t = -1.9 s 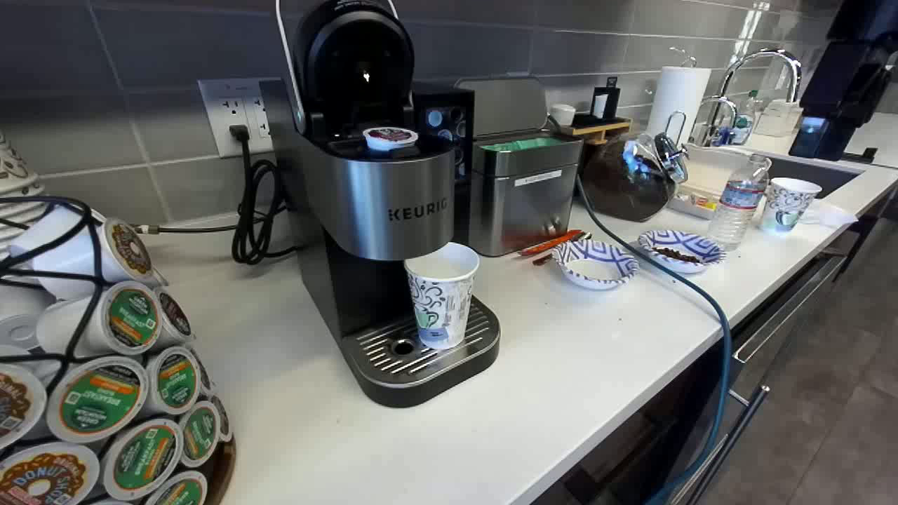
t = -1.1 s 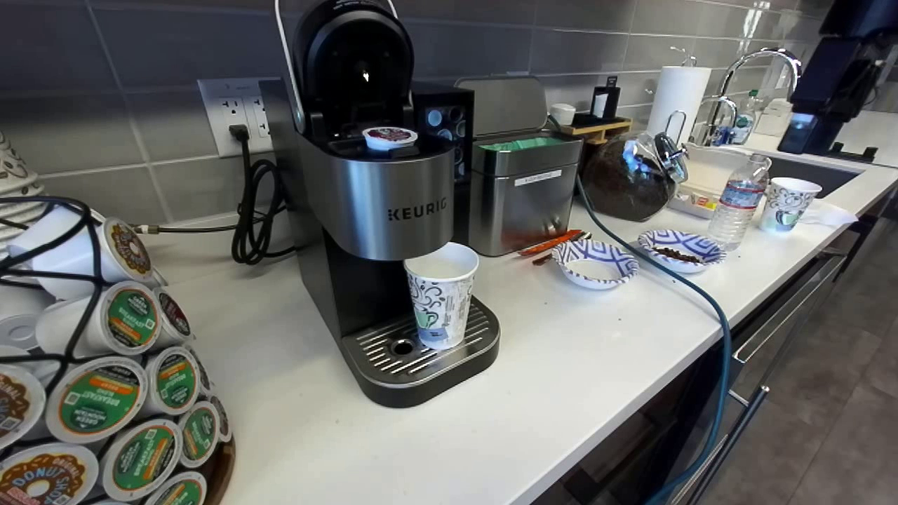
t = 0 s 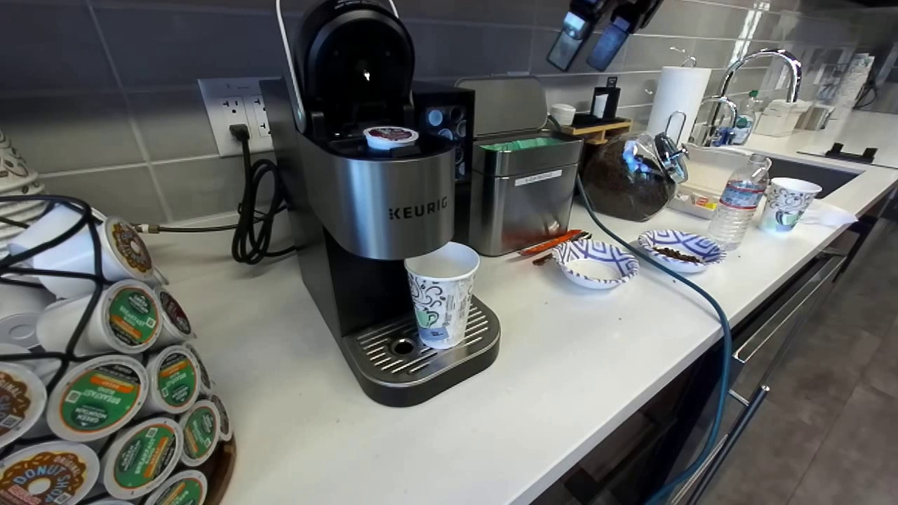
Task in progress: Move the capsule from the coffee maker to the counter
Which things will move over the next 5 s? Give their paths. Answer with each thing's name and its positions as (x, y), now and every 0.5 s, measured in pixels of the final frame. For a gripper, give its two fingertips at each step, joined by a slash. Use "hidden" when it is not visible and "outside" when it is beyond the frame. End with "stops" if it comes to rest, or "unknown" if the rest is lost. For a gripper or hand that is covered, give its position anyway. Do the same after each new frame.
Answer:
black two-finger gripper: (557, 67)/(595, 67) (462, 91)/(531, 95) (408, 110)/(481, 112) (356, 129)/(433, 127) (354, 128)/(416, 125) (364, 122)/(407, 119) (375, 116)/(398, 113) (378, 109)/(398, 108) (362, 123)/(410, 121) (346, 138)/(421, 137) (353, 142)/(423, 140)

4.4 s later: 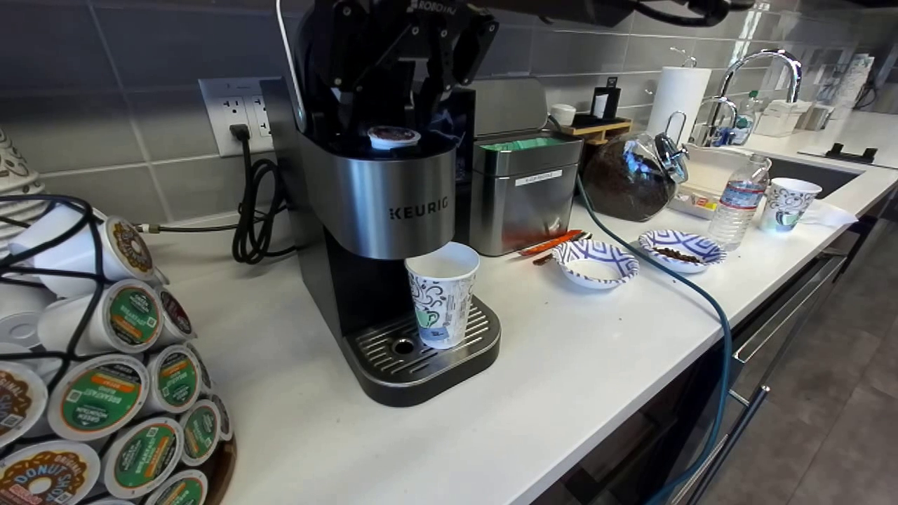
white coffee capsule: (394, 156) (395, 156) (395, 156) (396, 156) (393, 147) (380, 93) (458, 38) (565, 109) (609, 222) (588, 259) (554, 273)
black two-finger gripper: (345, 137)/(421, 136) (352, 141)/(422, 139) (358, 145)/(424, 142) (366, 148)/(425, 144) (372, 135)/(419, 129) (362, 73)/(410, 69) (439, 13)/(493, 16) (554, 88)/(596, 92) (602, 208)/(628, 211) (580, 248)/(601, 250) (545, 263)/(565, 264)

